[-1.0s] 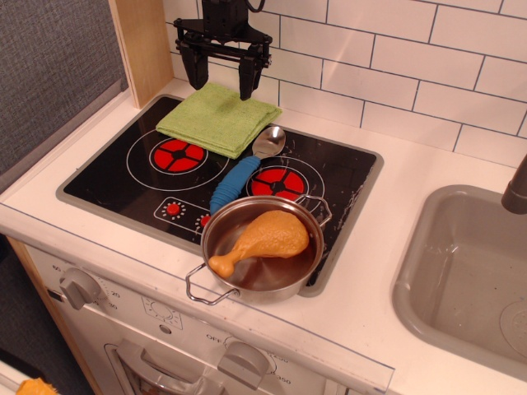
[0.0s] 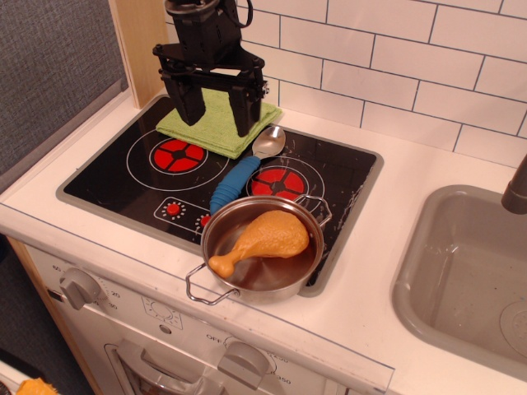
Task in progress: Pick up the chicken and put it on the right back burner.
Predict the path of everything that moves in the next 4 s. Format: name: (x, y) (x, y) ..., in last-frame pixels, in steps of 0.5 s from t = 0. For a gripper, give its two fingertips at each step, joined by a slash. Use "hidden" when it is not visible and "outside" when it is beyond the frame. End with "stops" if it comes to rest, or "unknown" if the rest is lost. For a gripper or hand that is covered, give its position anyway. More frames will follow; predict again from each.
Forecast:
orange toy chicken drumstick: (264, 239) (264, 239) (263, 238) (265, 229) (291, 200) (319, 121) (335, 138) (337, 147) (338, 156)
steel pot with two handles: (262, 249) (262, 249) (262, 249) (265, 247) (282, 237) stops
black robot gripper: (191, 124)/(243, 136) (217, 197)/(264, 223) (230, 238)/(273, 278) (231, 236)/(272, 271) (245, 206)/(266, 233) (278, 143)/(302, 154) (298, 160)/(320, 172) (282, 148)/(320, 162) (265, 136)/(320, 152)

